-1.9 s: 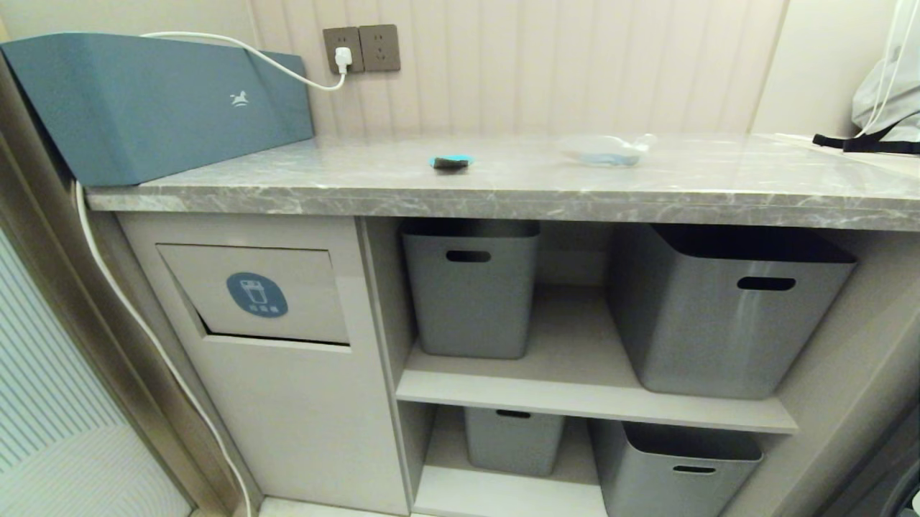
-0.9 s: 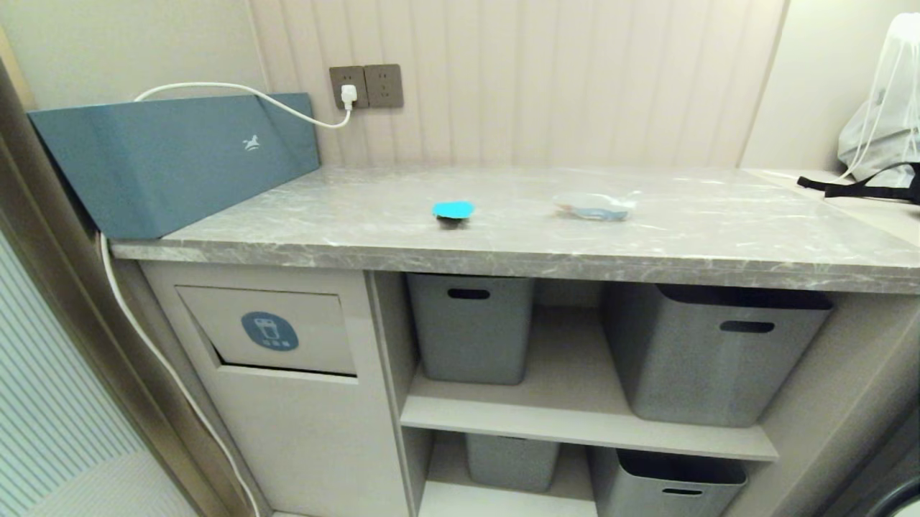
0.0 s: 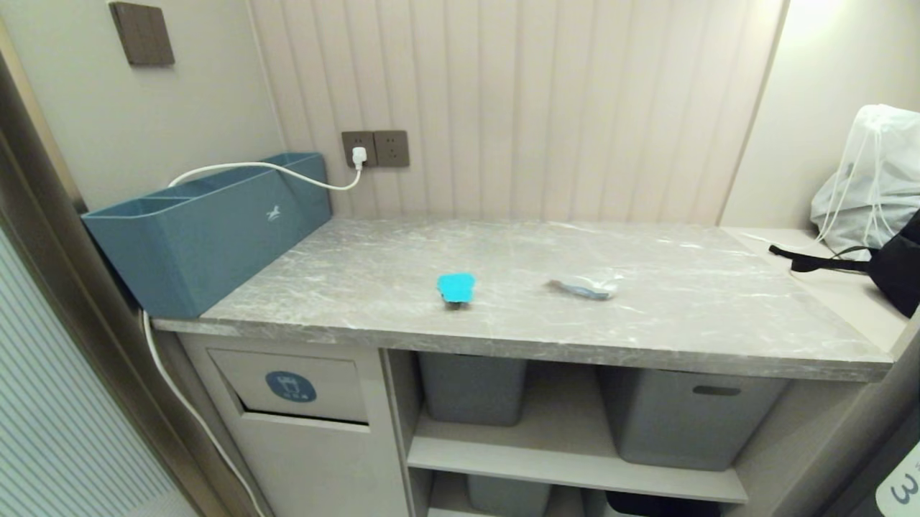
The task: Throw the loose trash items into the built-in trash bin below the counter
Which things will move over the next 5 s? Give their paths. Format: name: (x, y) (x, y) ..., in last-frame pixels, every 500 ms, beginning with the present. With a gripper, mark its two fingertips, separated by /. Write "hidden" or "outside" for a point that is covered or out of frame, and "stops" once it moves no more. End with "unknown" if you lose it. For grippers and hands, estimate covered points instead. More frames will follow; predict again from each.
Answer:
blue wrapper: (456, 289) (457, 310) (457, 310) (457, 310) (457, 310) (457, 310) (457, 310) (457, 310) (457, 310) (458, 308) (463, 302)
white plastic wrapper: (585, 287) (581, 309) stops
robot's left gripper: outside outside (69, 353)/(72, 352) (376, 255)/(382, 230) (436, 296)/(446, 248) (426, 331)/(446, 282) (435, 331)/(456, 281) (444, 332)/(464, 282) (450, 331)/(470, 281) (452, 327)/(467, 291) (459, 313)/(460, 311)

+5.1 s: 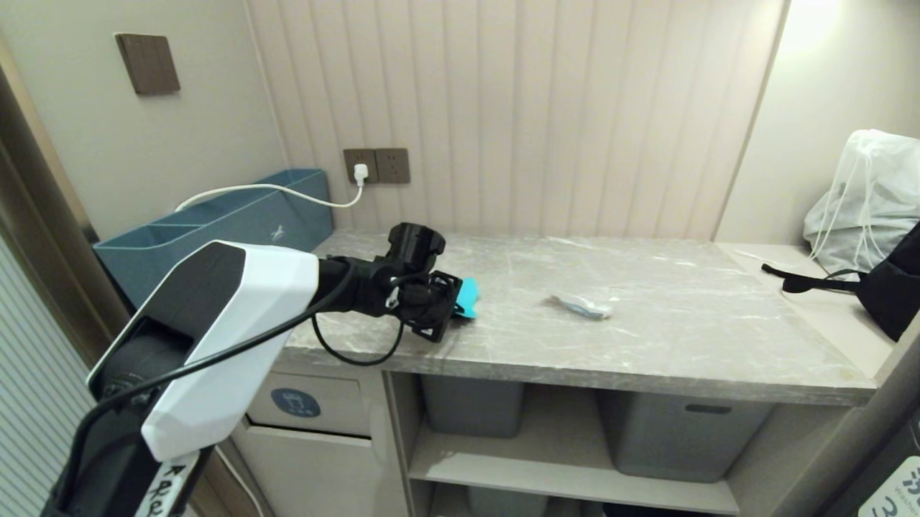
blue wrapper: (464, 300) (414, 280) (270, 303) (176, 347) (198, 378) (228, 363) (258, 349) (283, 334) (292, 325) hidden hidden
white plastic wrapper: (581, 309) (581, 309) (581, 309) (583, 298) (589, 265) (595, 233) (600, 202) (604, 181) stops
trash bin flap with blue logo: (296, 402) (296, 402) (296, 402) (294, 394) (287, 372) (280, 349) (272, 327) (268, 310) (272, 304) stops
robot's left gripper: (459, 311)/(460, 309) (431, 259)/(431, 257) (228, 324)/(230, 323) (150, 369)/(153, 368) (175, 405)/(177, 404) (202, 391)/(204, 390) (241, 367)/(242, 366) (279, 335)/(280, 334) (290, 316)/(291, 314) (290, 321)/(299, 298) (288, 334)/(303, 299)

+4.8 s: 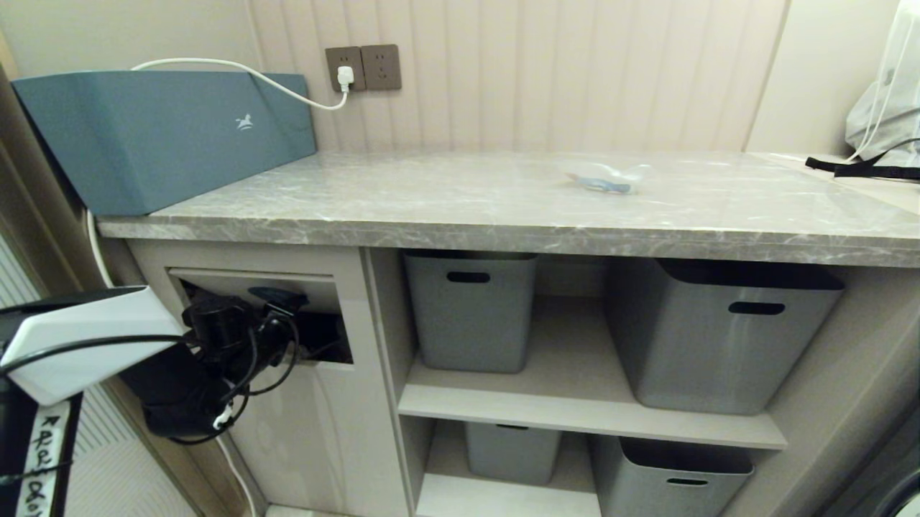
white plastic wrapper: (604, 181) (604, 181) (603, 184) (598, 213) (592, 255) (585, 291) (580, 320) (579, 332) stops
trash bin flap with blue logo: (277, 296) (267, 309) (266, 315) (273, 336) (285, 366) (294, 393) (302, 415) (305, 424) stops
robot's left gripper: (290, 328)/(302, 297) (275, 350)/(290, 315) (250, 334)/(251, 332) (279, 320)/(281, 320) (346, 250)/(349, 251) (449, 262)/(451, 263) (526, 268)/(528, 269) (567, 298)/(569, 299) (567, 311)/(568, 312) (562, 270)/(564, 271) (421, 211)/(423, 212)

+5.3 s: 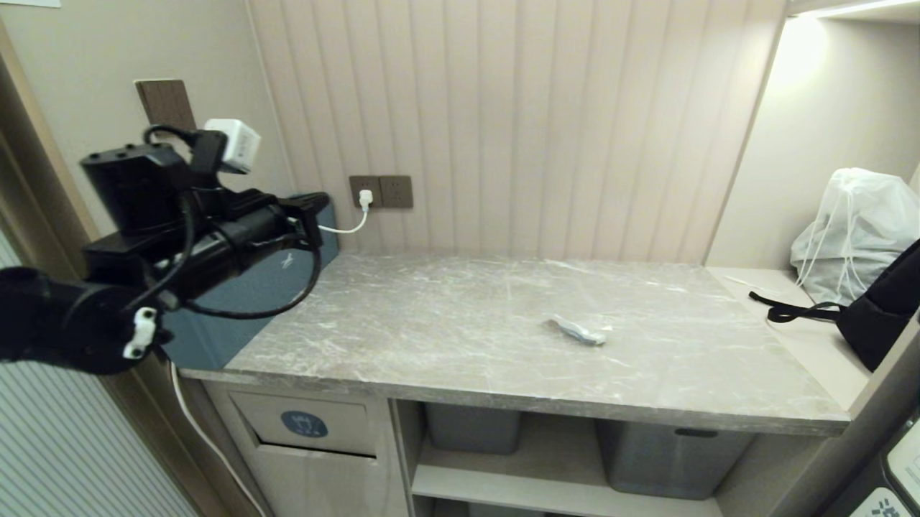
white plastic wrapper: (579, 332) (579, 332) (579, 332) (579, 332) (579, 332) (579, 332) (582, 320) (575, 294) (515, 255) (463, 251) (425, 262)
robot's left gripper: (324, 196)/(326, 196) (251, 278)/(254, 278) (239, 280)/(242, 281) (246, 283)/(249, 284) (259, 287)/(261, 287) (266, 286)/(268, 286) (266, 285)/(268, 286) (312, 251)/(313, 250) (361, 253)/(377, 235) (388, 260)/(420, 228) (400, 263)/(435, 235)
robot's right gripper: (901, 315)/(904, 313) (644, 277)/(646, 275) (574, 277)/(579, 274) (579, 303)/(610, 288) (572, 332)/(610, 312) (566, 341)/(607, 320) (570, 335)/(591, 324) (572, 325)/(573, 324) (516, 289)/(518, 288) (462, 292)/(464, 291) (430, 304)/(432, 302)

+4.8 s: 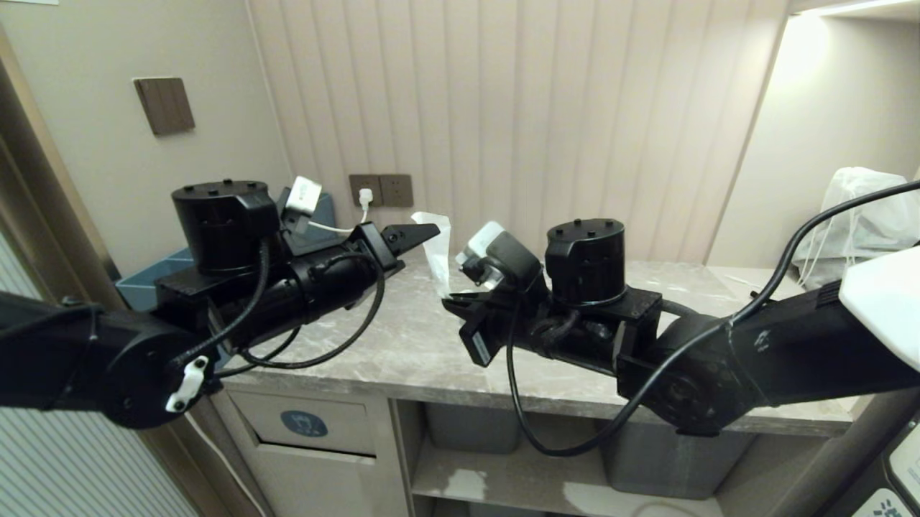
white plastic wrapper: (436, 256) (411, 271) (405, 264) (366, 248) (352, 251) (307, 277) (235, 396) (165, 458) (176, 440) (189, 433) (204, 433)
trash bin flap with blue logo: (305, 424) (305, 424) (305, 424) (305, 424) (305, 424) (305, 424) (305, 424) (304, 422) (301, 412) (294, 395) (284, 368)
robot's left gripper: (397, 262)/(434, 228) (409, 261)/(429, 246) (398, 237)/(400, 236) (358, 220)/(359, 218) (340, 221)/(342, 220) (306, 246)/(309, 246) (226, 369)/(229, 368) (148, 431)/(150, 429) (151, 421)/(152, 418) (169, 423)/(170, 420) (181, 425)/(182, 422)
robot's right gripper: (441, 300)/(442, 298) (428, 303)/(430, 301) (429, 316)/(457, 287) (546, 249)/(548, 248) (758, 235)/(760, 234) (906, 450)/(909, 449) outside outside stops

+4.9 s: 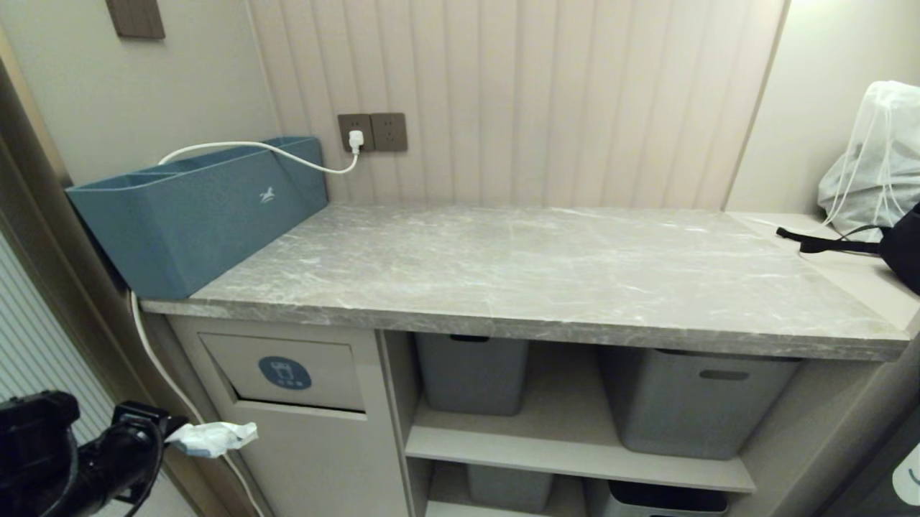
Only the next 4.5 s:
white plastic wrapper: (201, 437) (223, 410) (243, 381) (256, 345) (268, 331) (275, 323) (272, 328) (265, 338) hidden hidden
trash bin flap with blue logo: (286, 372) (274, 342) (264, 315) (263, 311) (263, 310) (265, 307) (270, 301) (276, 293) (279, 289) (269, 302)
robot's left gripper: (179, 425)/(180, 423) (200, 414)/(201, 412) (219, 369)/(219, 366) (229, 338)/(229, 336) (240, 331)/(241, 329) (246, 320)/(246, 318) (249, 317)/(250, 307) (249, 327)/(251, 292) (252, 331)/(253, 287) (232, 342)/(234, 290)

